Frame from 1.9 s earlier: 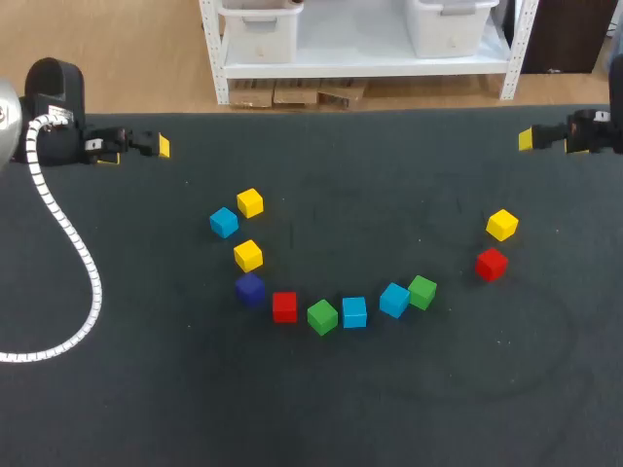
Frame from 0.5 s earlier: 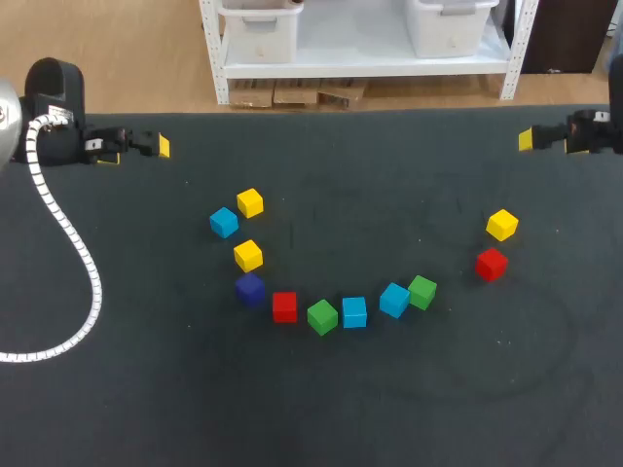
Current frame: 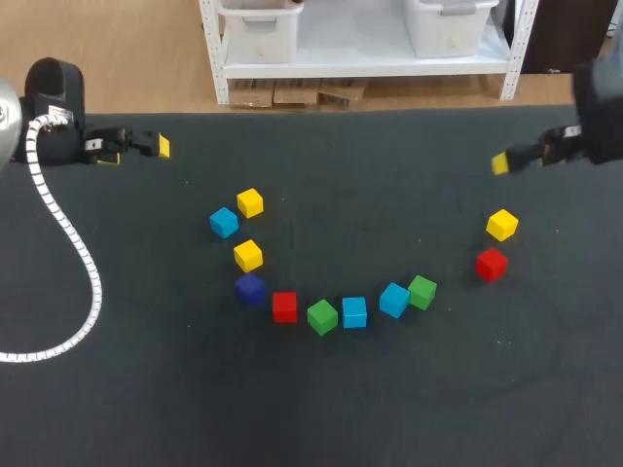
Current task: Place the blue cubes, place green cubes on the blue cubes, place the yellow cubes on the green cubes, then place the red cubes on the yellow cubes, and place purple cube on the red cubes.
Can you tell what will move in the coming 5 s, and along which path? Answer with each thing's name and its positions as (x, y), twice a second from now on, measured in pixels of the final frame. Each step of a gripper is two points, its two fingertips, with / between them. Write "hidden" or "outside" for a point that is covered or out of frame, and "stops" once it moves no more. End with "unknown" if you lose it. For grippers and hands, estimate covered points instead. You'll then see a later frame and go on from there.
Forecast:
light blue cube: (394, 301) (394, 301) (394, 301) (394, 301) (394, 301) (396, 302) (393, 280) (383, 246) (375, 233) stops
robot's right gripper: (498, 169)/(540, 161) (440, 242)/(472, 212) (413, 285)/(430, 248) (397, 314)/(408, 273) (390, 323)/(400, 285) (393, 308)/(396, 293) (392, 284)/(389, 267) (381, 248)/(377, 233) (373, 240)/(371, 228) (370, 234)/(370, 222) (370, 236)/(368, 206)

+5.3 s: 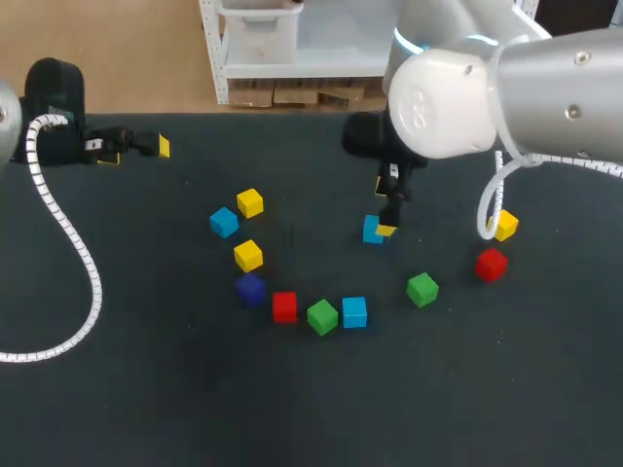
light blue cube: (354, 312) (354, 312) (354, 312) (354, 312) (354, 312) (354, 312) (354, 312) (354, 311) (352, 300) (350, 266) (347, 244)
robot's right gripper: (382, 232)/(381, 195) (377, 242)/(376, 207) (376, 233)/(375, 220) (378, 235)/(376, 219) (374, 242)/(368, 203) (376, 282)/(369, 239) (376, 333)/(361, 283) (366, 341)/(354, 294) (354, 310)/(350, 293) (351, 274)/(350, 258) (347, 250)/(347, 236)

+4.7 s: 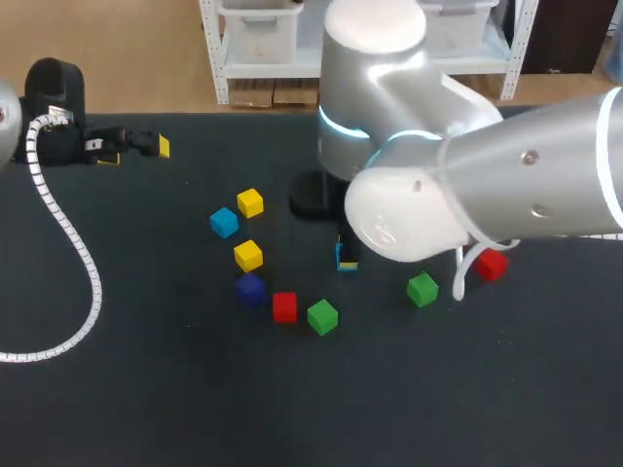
light blue cube: (347, 257) (348, 235) (350, 231) stops
robot's left gripper: (116, 157)/(163, 152) (116, 157)/(163, 152) (116, 157)/(163, 152) (116, 157)/(163, 152) (116, 157)/(163, 152) (116, 157)/(163, 152) (116, 157)/(163, 152) (116, 157)/(163, 152) (116, 157)/(163, 152) (137, 162)/(181, 171) (185, 176)/(226, 204)
robot's right gripper: (347, 265)/(346, 249) (349, 242)/(350, 228) (351, 237)/(352, 223) (351, 237)/(353, 207) (384, 214)/(388, 175) (415, 183)/(434, 148) (481, 112)/(512, 91) (500, 108)/(533, 90) (497, 113)/(530, 95) stops

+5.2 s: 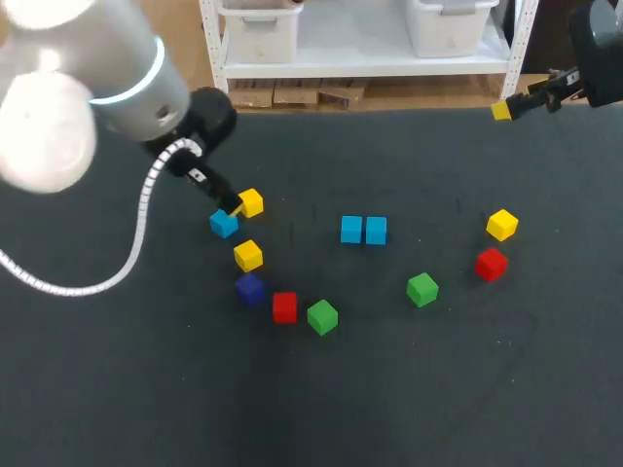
light blue cube: (224, 223) (224, 223) (217, 219) (214, 213) (250, 209) (287, 219) (310, 236) (324, 246) stops
robot's left gripper: (197, 179)/(233, 211) (202, 190)/(235, 218) (205, 201)/(230, 221) (214, 202)/(226, 211) (249, 190)/(257, 201) (317, 213)/(318, 227) (323, 225)/(323, 239) (312, 201)/(322, 237) (318, 214)/(318, 256) (319, 226)/(316, 269) (319, 233)/(318, 258)

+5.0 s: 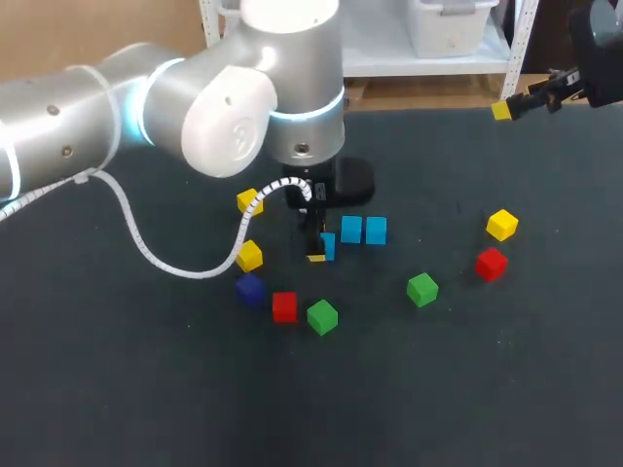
light blue cube: (324, 246) (325, 238) (326, 231) (329, 231) stops
robot's left gripper: (319, 233)/(318, 258) (315, 229)/(315, 243) (320, 220)/(317, 233) (324, 221)/(321, 234) (322, 220)/(319, 233) (323, 220)/(320, 233) (324, 210)/(318, 241) (323, 216)/(321, 234) (324, 215)/(322, 233) (325, 205)/(321, 242) (324, 215)/(324, 231)

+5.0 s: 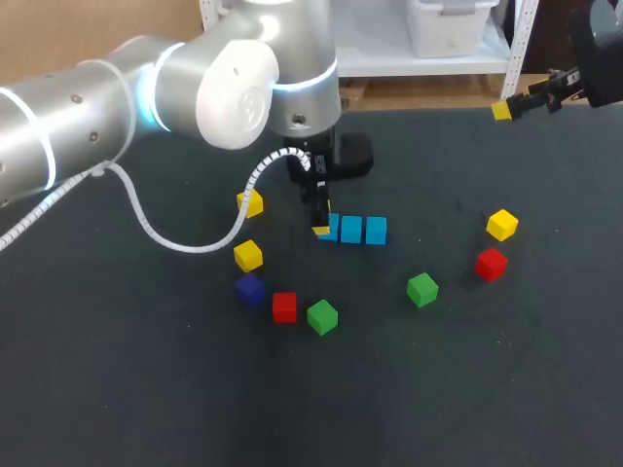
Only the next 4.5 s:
robot's left gripper: (324, 215)/(324, 231) (324, 216)/(323, 233) (318, 192)/(321, 229) (266, 144)/(289, 176) (271, 176)/(296, 214) (284, 223)/(314, 266) (312, 259)/(339, 305) (309, 285)/(337, 322) (305, 296)/(332, 333) (314, 301)/(329, 321)

